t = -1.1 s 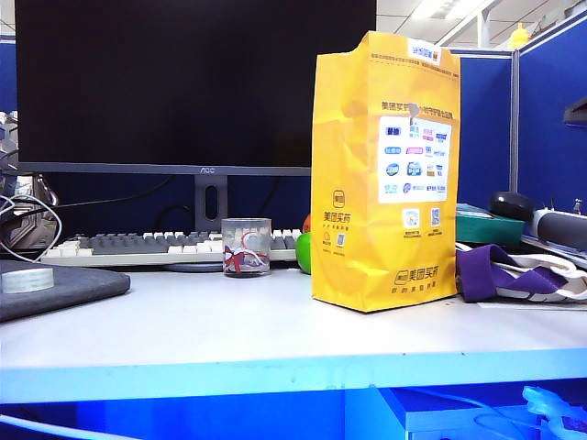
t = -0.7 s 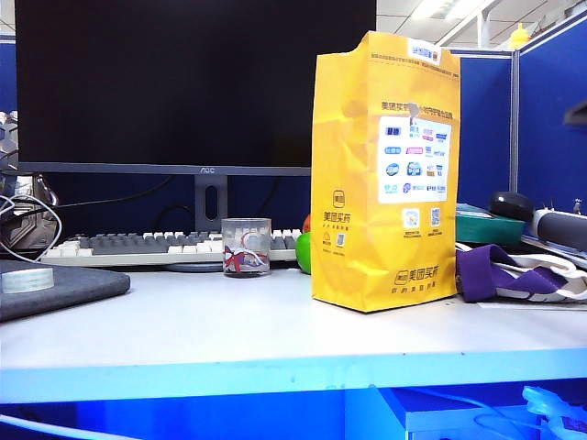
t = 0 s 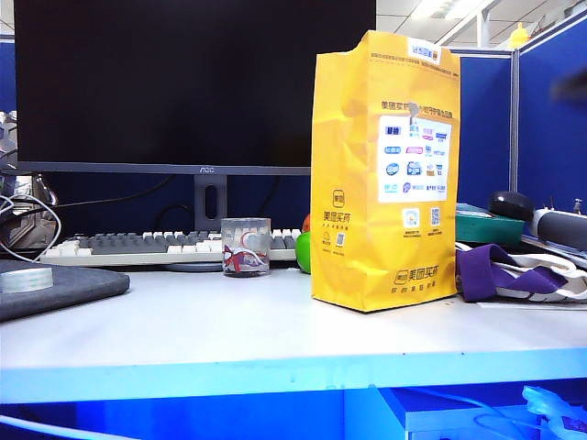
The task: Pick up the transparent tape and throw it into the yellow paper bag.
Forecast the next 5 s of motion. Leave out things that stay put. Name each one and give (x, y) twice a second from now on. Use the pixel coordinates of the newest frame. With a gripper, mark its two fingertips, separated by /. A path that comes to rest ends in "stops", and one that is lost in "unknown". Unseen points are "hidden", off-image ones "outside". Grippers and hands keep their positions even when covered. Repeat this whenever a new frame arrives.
transparent tape roll: (28, 280) (28, 280) (28, 280) (28, 280) (28, 280) (28, 280) (28, 280) (42, 272) hidden hidden hidden
left gripper: outside outside (22, 73)/(0, 71) (44, 209)/(0, 206) (64, 235)/(9, 233) (75, 267)/(19, 269) (62, 283)/(6, 275) (61, 274)/(28, 266) outside outside outside
right gripper: (551, 95)/(552, 87) outside (415, 27)/(416, 20) (318, 48)/(317, 40) (292, 41)/(291, 32) (291, 39)/(289, 30) (291, 40)/(289, 31) (292, 42)/(291, 32) (315, 33)/(314, 24) (349, 17)/(349, 10) outside

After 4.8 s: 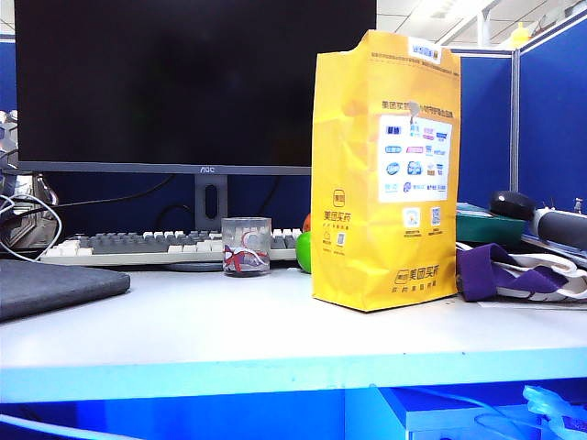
right gripper: outside outside outside outside outside outside outside outside outside (577, 58)/(577, 49) (581, 80)/(581, 72)

